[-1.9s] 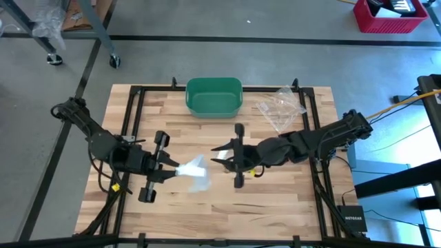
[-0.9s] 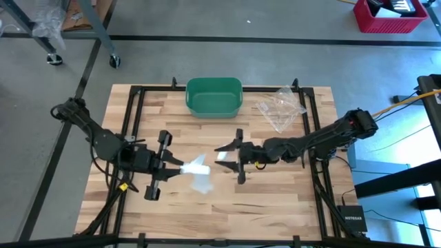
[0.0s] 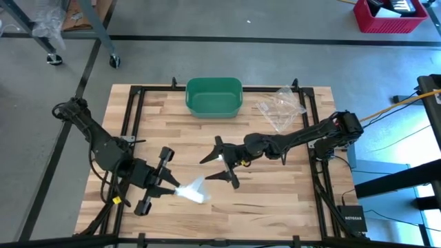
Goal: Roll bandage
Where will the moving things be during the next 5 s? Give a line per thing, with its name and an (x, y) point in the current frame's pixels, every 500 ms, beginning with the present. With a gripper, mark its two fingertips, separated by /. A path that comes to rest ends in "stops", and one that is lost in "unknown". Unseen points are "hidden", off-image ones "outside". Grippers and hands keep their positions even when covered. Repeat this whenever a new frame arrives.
white gauze bandage: (194, 192) (195, 191) (196, 186) (198, 180) (198, 179) (196, 182) (196, 178) (196, 175) (202, 182) (205, 185) (203, 188)
robot's left gripper: (185, 192)/(184, 194) (186, 191)/(185, 193) (191, 181)/(190, 183) (192, 173)/(192, 176) (193, 174)/(192, 176) (188, 176)/(188, 178) (191, 175)/(190, 177) (189, 173)/(188, 176) (197, 187)/(196, 188) stops
robot's right gripper: (205, 179)/(200, 164) (213, 199)/(203, 186) (204, 194)/(198, 179) (204, 200)/(198, 185) (199, 182)/(198, 181) (207, 191)/(207, 191) (206, 182)/(205, 175) (225, 184)/(224, 173) (227, 183)/(227, 172) (224, 169)/(224, 158) (223, 172)/(224, 161)

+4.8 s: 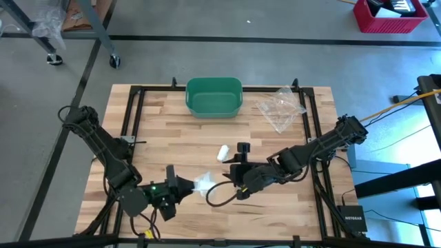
white gauze bandage: (205, 185) (202, 192) (198, 203) (194, 214) (193, 213) (193, 210) (194, 205) (195, 199) (195, 198) (194, 200) (193, 202)
robot's left gripper: (200, 186)/(199, 187) (197, 192)/(196, 195) (187, 211)/(186, 214) (185, 212)/(184, 215) (185, 212)/(184, 215) (185, 212)/(184, 215) (191, 210)/(189, 213) (189, 200)/(189, 203) (188, 197)/(188, 200) (187, 201)/(187, 204) (188, 200)/(188, 204)
robot's right gripper: (223, 173)/(224, 163) (224, 172)/(226, 161) (215, 206)/(212, 192) (199, 206)/(196, 192) (191, 207)/(188, 192) (189, 205)/(188, 198) (185, 186)/(185, 185) (190, 180)/(190, 179) (192, 188)/(193, 176) (208, 190)/(207, 175) (198, 185)/(195, 171)

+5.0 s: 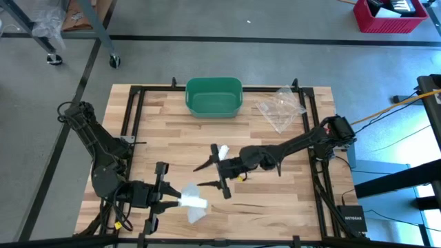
white gauze bandage: (193, 203) (193, 202) (194, 203) (194, 201) (195, 194) (196, 185) (196, 184) (193, 186) stops
robot's left gripper: (188, 200)/(188, 203) (188, 201)/(188, 204) (189, 201)/(188, 204) (188, 201)/(188, 205) (187, 202)/(186, 205) (189, 184)/(190, 187) (184, 178)/(185, 181) (185, 182)/(186, 185) stops
robot's right gripper: (198, 186)/(194, 172) (189, 194)/(183, 178) (192, 201)/(185, 188) (187, 196)/(184, 189) (200, 175)/(200, 175) (207, 186)/(207, 186) (207, 190)/(206, 190) (205, 185)/(205, 180) (204, 187)/(204, 175) (206, 180)/(206, 169) (193, 187)/(191, 176)

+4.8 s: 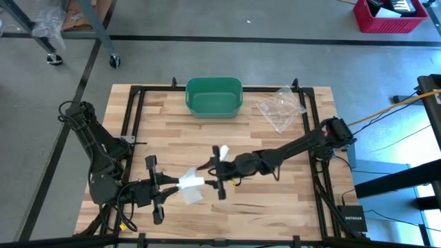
white gauze bandage: (191, 185) (191, 185) (193, 189) (193, 194) (194, 198) (194, 202) (194, 203) (194, 200) (193, 203) (196, 193) (183, 209)
robot's left gripper: (185, 183)/(186, 185) (185, 183)/(186, 186) (189, 191)/(189, 194) (190, 193)/(190, 195) (190, 192)/(190, 195) (188, 208)/(187, 210) (189, 203)/(189, 206) (188, 202)/(188, 205) (187, 204)/(186, 207) (188, 185)/(188, 188) (178, 203)/(178, 206)
robot's right gripper: (196, 183)/(195, 172) (197, 181)/(196, 170) (197, 174)/(194, 164) (203, 192)/(197, 182) (194, 180)/(192, 170) (200, 185)/(196, 175) (204, 206)/(198, 196) (194, 195)/(190, 184) (195, 190)/(194, 190) (210, 172)/(210, 171) (220, 172)/(219, 162)

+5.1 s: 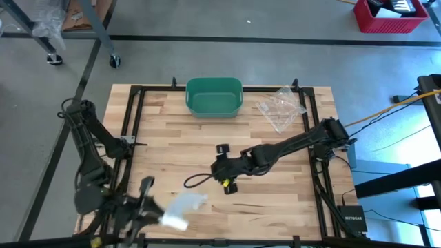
white gauze bandage: (179, 214) (173, 225) (174, 226) (176, 221) (180, 211) (199, 191) (201, 195) (201, 198) (203, 195) (205, 192) (207, 189)
robot's left gripper: (171, 216)/(171, 219) (162, 232)/(160, 235) (164, 230)/(163, 232) (165, 229)/(164, 232) (172, 216)/(171, 219) (190, 183)/(190, 186) (194, 192)/(194, 195) (192, 196)/(191, 199) (193, 194)/(192, 197) (193, 193)/(193, 196) (200, 183)/(200, 186)
robot's right gripper: (215, 175)/(214, 165) (189, 184)/(187, 173) (188, 212)/(182, 200) (179, 214)/(174, 204) (186, 199)/(185, 199) (218, 189)/(218, 188) (209, 187)/(209, 185) (223, 192)/(222, 180) (206, 194)/(203, 183) (204, 192)/(200, 180) (204, 193)/(200, 180)

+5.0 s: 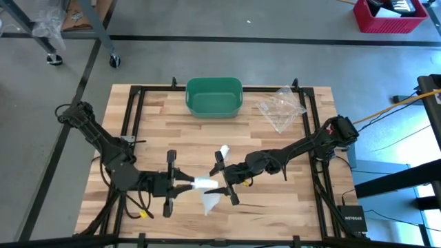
white gauze bandage: (207, 189) (206, 188) (205, 186) (205, 186) (205, 185) (205, 185) (205, 186) (207, 185) (211, 182) (215, 187) (216, 183)
robot's left gripper: (200, 183)/(200, 186) (197, 182)/(197, 185) (198, 179)/(199, 182) (199, 178)/(199, 181) (199, 178)/(199, 181) (198, 180)/(198, 183) (198, 180)/(198, 183) (199, 176)/(199, 179) (203, 165)/(204, 168) (209, 172)/(209, 174) (210, 184)/(209, 186)
robot's right gripper: (204, 193)/(200, 180) (209, 198)/(204, 186) (202, 187)/(200, 175) (201, 190)/(199, 178) (200, 196)/(197, 184) (200, 197)/(198, 188) (200, 191)/(200, 190) (213, 199)/(213, 198) (217, 211)/(216, 211) (218, 209)/(217, 208) (207, 158)/(207, 156)

